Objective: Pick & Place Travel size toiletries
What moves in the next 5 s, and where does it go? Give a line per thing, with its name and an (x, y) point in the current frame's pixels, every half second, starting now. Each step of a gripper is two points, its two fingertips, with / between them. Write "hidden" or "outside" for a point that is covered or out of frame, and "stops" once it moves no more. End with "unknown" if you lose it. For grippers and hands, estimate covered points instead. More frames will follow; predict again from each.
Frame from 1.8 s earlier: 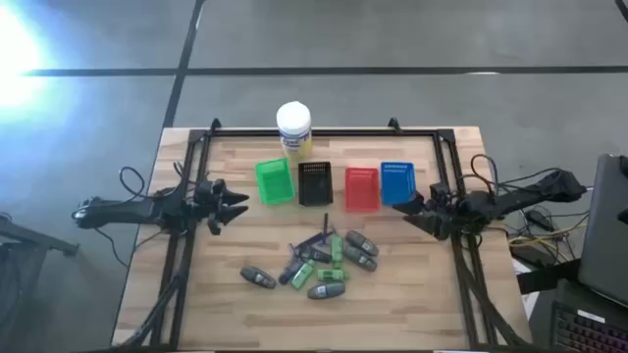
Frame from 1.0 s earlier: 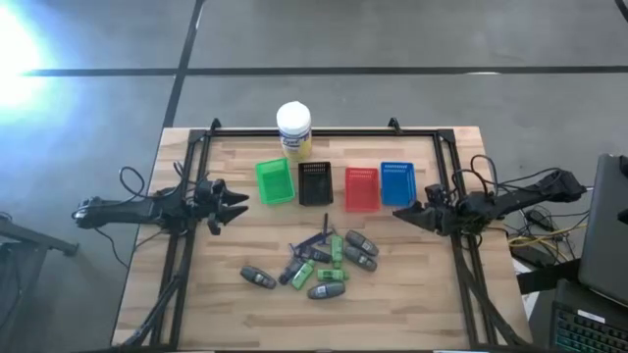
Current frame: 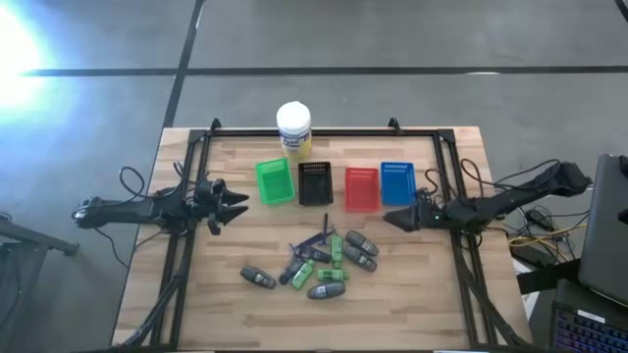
gray roll-on deodorant: (361, 242) (361, 242) (361, 242) (361, 242) (361, 243) (361, 245) (360, 246) (359, 246) (366, 230) (386, 198) (399, 183)
robot's right gripper: (385, 216)/(382, 219) (370, 233)/(371, 234) (364, 239)/(373, 233) (360, 231)/(371, 224) (359, 244)/(369, 233) (354, 248)/(365, 235) (351, 248)/(360, 235) (352, 245)/(359, 237) (354, 233)/(364, 226) (383, 188)/(394, 187) (389, 180)/(401, 179)

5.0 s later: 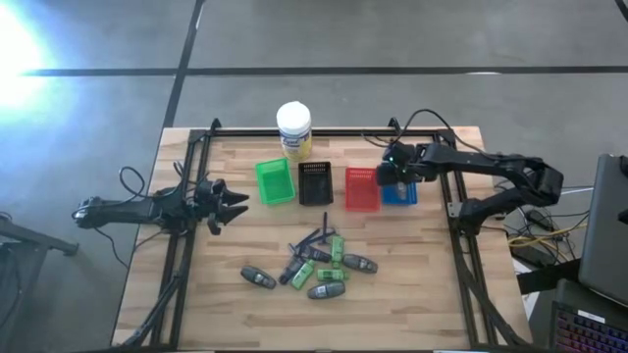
gray roll-on deodorant: (360, 263) (360, 263) (360, 263) (360, 263) (362, 261) (373, 254) (384, 226) (394, 184) (391, 186) hidden (389, 187)
robot's right gripper: (389, 180)/(401, 179) (381, 185)/(398, 183) (364, 240)/(371, 222) (358, 275)/(364, 254) (354, 276)/(359, 256) (361, 265)/(365, 254) (391, 204)/(403, 202) (393, 182)/(406, 181) (389, 186)/(406, 183) (373, 210)/(389, 201) (359, 272)/(365, 256)

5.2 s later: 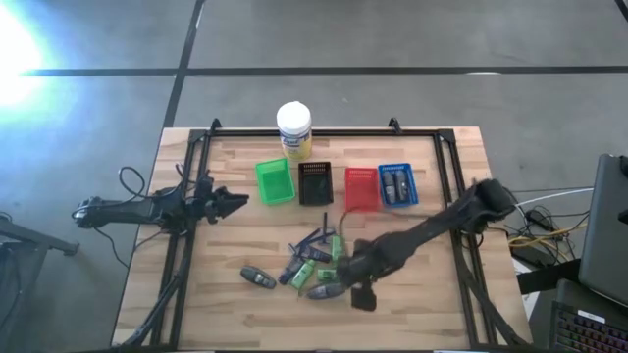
gray roll-on deodorant: (326, 290) hidden hidden hidden hidden hidden hidden hidden (399, 185) stops
robot's left gripper: (248, 198)/(247, 202) (249, 203)/(248, 208) (250, 210)/(248, 215) (250, 208)/(249, 215) (249, 201)/(250, 210) (249, 201)/(250, 210) (250, 202)/(249, 211) (248, 195)/(249, 203) (247, 227)/(245, 237) (248, 251)/(242, 265) (252, 261)/(243, 281)
robot's right gripper: (354, 294)/(355, 274) (338, 301)/(335, 283) (325, 306)/(322, 285) (330, 297)/(331, 284) (345, 240)/(355, 233) (391, 197)/(402, 197) (395, 193)/(410, 192) (373, 195)/(394, 190) (369, 225)/(388, 220) (370, 241)/(390, 233) (368, 242)/(387, 231)

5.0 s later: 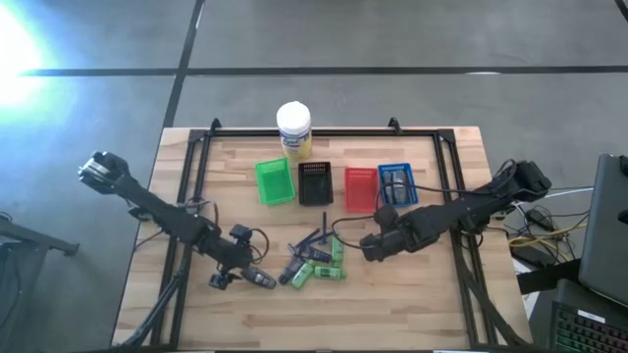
gray roll-on deodorant: (258, 277) (258, 277) (264, 277) (282, 257) (304, 244) (321, 244) (325, 243) stops
robot's left gripper: (252, 261)/(243, 281) (259, 268)/(251, 286) (262, 272)/(257, 284) (278, 251)/(276, 265) (299, 236)/(299, 251) (319, 239)/(319, 253) (321, 238)/(321, 253) (320, 238)/(320, 252) (321, 237)/(321, 251) (320, 235)/(321, 250) (299, 230)/(300, 253)
robot's right gripper: (368, 242)/(387, 231) (368, 242)/(387, 231) (357, 255)/(374, 243) (329, 256)/(342, 252) (322, 248)/(332, 244) (322, 247)/(332, 244) (325, 247)/(333, 245) (327, 247)/(330, 246) (325, 249)/(331, 248) (327, 248)/(330, 247) (334, 241)/(338, 240)

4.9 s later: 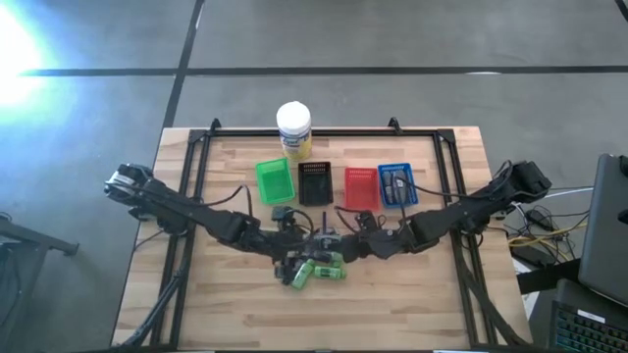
gray roll-on deodorant: (329, 243) hidden hidden hidden (391, 187) stops
dark blue tube: (292, 271) (292, 271) (292, 271) (292, 271) (292, 271) (292, 271) hidden hidden (290, 263) (283, 233) (276, 203)
robot's left gripper: (307, 233)/(307, 255) (273, 221)/(276, 241) (258, 213)/(262, 233) (256, 212)/(260, 232) (267, 230)/(264, 250) (284, 255)/(289, 274) (286, 269)/(295, 286) (281, 267)/(290, 284) (279, 272)/(282, 278) (272, 190)/(278, 190) (271, 179)/(280, 179)
robot's right gripper: (330, 246)/(334, 245) (390, 207)/(396, 207) (391, 185)/(397, 186) (387, 191)/(399, 191) (383, 201)/(402, 196) (387, 225)/(409, 221) (391, 230)/(411, 225) (391, 230)/(410, 224) (392, 229)/(409, 224) (390, 222)/(406, 221) (389, 222)/(407, 221)

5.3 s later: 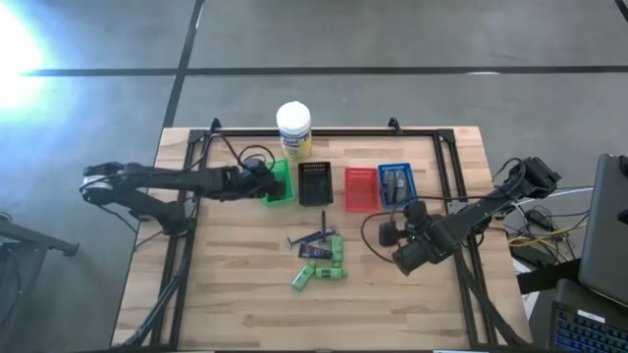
dark blue tube: (315, 252) (315, 252) (315, 252) hidden hidden hidden (282, 202) (281, 179) stops
robot's left gripper: (273, 183)/(282, 184) (284, 221)/(289, 230) (320, 247)/(319, 261) (327, 249)/(325, 264) (321, 250)/(319, 264) (319, 254)/(318, 259) (291, 188)/(294, 189) (277, 173)/(280, 173) (287, 182)/(296, 187) (294, 255)/(289, 269) (312, 271)/(304, 290)
robot's right gripper: (388, 225)/(407, 221) (371, 244)/(387, 236) (372, 250)/(390, 241) (374, 253)/(391, 245) (374, 254)/(392, 245) (375, 252)/(392, 244) (378, 245)/(397, 239) (377, 241)/(395, 237) (371, 250)/(388, 244) (352, 264)/(368, 257) (351, 270)/(369, 262)

